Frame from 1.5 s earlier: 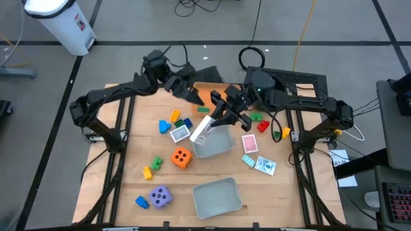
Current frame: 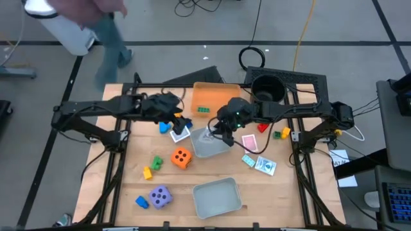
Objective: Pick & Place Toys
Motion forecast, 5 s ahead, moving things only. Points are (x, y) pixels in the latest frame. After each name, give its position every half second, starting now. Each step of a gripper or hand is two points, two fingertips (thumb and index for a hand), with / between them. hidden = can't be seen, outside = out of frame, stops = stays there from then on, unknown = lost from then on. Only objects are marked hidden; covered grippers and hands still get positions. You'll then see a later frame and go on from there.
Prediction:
white playing card box: (209, 135) (213, 132) (218, 130) (221, 131) stops
robot's left gripper: (184, 111)/(193, 120) (185, 113)/(193, 124) (185, 116)/(190, 129) stops
robot's right gripper: (212, 132)/(212, 130) (216, 125)/(218, 123) (222, 127)/(224, 126) (222, 129)/(224, 129) (224, 128)/(227, 127) (225, 128)/(227, 127) (223, 129)/(226, 128) (223, 129)/(226, 128) (222, 129)/(227, 127) (222, 125)/(227, 124) (223, 113)/(227, 111)

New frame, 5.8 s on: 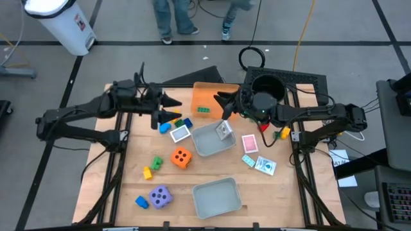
hand on the left: outside outside outside outside outside (148, 43)/(153, 45) (107, 74)/(112, 76) outside (67, 187)/(73, 188) (51, 196)/(60, 197) outside
robot's left gripper: (183, 105)/(182, 115) (179, 114)/(176, 124) (184, 110)/(183, 120) (186, 110)/(188, 118) (186, 114)/(189, 119) stops
robot's right gripper: (214, 95)/(217, 93) (221, 104)/(223, 99) (230, 119)/(234, 114) (250, 128)/(254, 123) (266, 128)/(270, 125) (269, 120)/(274, 118) (259, 127)/(269, 126) (257, 127)/(266, 128) (258, 125)/(264, 127) stops

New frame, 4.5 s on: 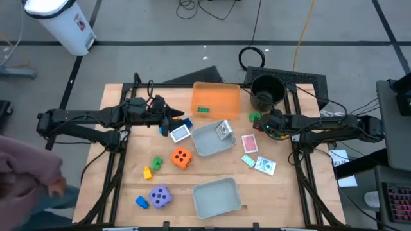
hand on the left: (51, 196)/(60, 197) outside outside outside outside (20, 183)/(31, 181) (12, 173)/(20, 173) (14, 169)/(23, 167) outside outside outside
hand on the right: outside (37, 193)/(47, 210) (15, 180)/(40, 191) outside outside (9, 210)/(15, 217) (14, 206)/(48, 203) outside outside outside outside
robot's right gripper: (259, 126)/(263, 127) (261, 125)/(262, 125) (260, 125)/(260, 125) (260, 124)/(260, 124) (256, 124)/(261, 125) (254, 119)/(258, 121) (250, 117)/(254, 119) (250, 116)/(254, 118) (254, 123)/(259, 124) (251, 123)/(255, 124) (252, 123)/(253, 123)

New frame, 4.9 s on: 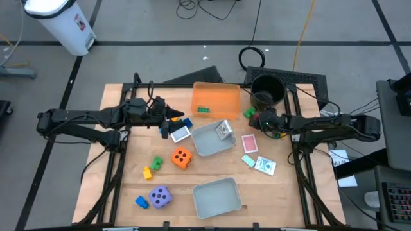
red toy block: (255, 117) (246, 116) (237, 115) (231, 117) (225, 119) (225, 121) (224, 121) (210, 111) (195, 106) (196, 102) (201, 97)
robot's left gripper: (185, 114)/(188, 124) (185, 115)/(188, 124) (191, 115)/(192, 122) (218, 118)/(218, 125) (231, 117)/(231, 125) (230, 120)/(231, 124) (230, 120)/(230, 124) (217, 108)/(218, 112) (196, 106)/(198, 111) (196, 93)/(196, 98) (208, 90)/(208, 95)
robot's right gripper: (251, 123)/(253, 124) (248, 122)/(248, 122) (234, 121)/(234, 121) (224, 126)/(224, 126) (223, 129)/(223, 129) (223, 130)/(223, 130) (223, 130)/(223, 129) (225, 122)/(224, 119) (225, 115)/(225, 112) (227, 106)/(228, 104) (235, 90)/(238, 89)

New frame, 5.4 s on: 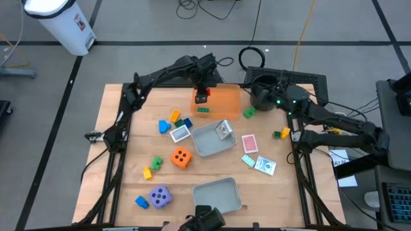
robot's left gripper: (205, 93)/(206, 98) (204, 97)/(203, 102) (202, 102)/(202, 107) (204, 101)/(204, 108) (202, 100)/(203, 107) (212, 85)/(214, 92) (217, 71)/(221, 77) (234, 104)/(238, 109) (201, 123)/(204, 128) (173, 152)/(177, 157) (154, 157)/(160, 162)
robot's right gripper: (253, 83)/(257, 83) (255, 84)/(259, 83) (255, 86)/(258, 85) (255, 86)/(258, 85) (255, 86)/(258, 85) (254, 86)/(258, 85) (251, 91)/(255, 89) (248, 101)/(250, 99) (248, 101)/(250, 99) (241, 104)/(243, 104) (226, 115)/(228, 114)

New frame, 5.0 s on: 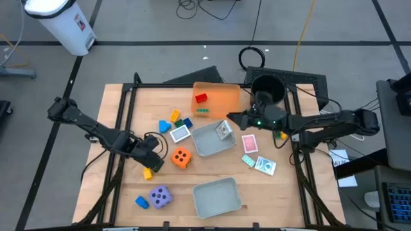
gray plastic tray: (217, 198) (217, 198) (217, 198) (217, 198) (217, 198) (217, 198) (218, 198) (220, 197) (217, 192) (212, 185) (212, 186)
robot's left gripper: (154, 157)/(160, 162) (158, 156)/(163, 162) (169, 150)/(175, 154) (170, 144)/(176, 149) stops
robot's right gripper: (226, 115)/(228, 114) (221, 122)/(223, 121) (221, 124)/(222, 122) (228, 169)/(228, 163) (227, 177)/(226, 170) (229, 182)/(228, 175) (228, 179)/(228, 173) (228, 177)/(228, 175) (227, 173)/(227, 172) (226, 169)/(226, 168) (226, 171)/(226, 169)

